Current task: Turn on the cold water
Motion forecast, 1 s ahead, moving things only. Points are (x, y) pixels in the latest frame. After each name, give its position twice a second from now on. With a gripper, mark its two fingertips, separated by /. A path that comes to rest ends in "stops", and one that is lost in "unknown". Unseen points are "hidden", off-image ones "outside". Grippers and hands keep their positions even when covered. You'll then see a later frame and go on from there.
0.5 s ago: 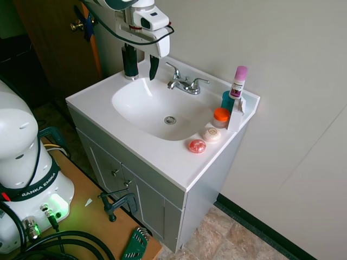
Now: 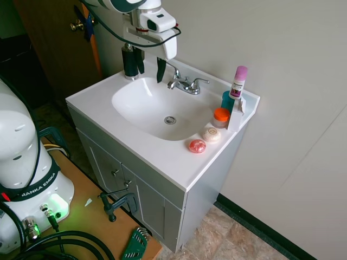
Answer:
robot gripper: (142, 74)/(158, 83) (194, 76)/(209, 82) (207, 75)/(220, 80)

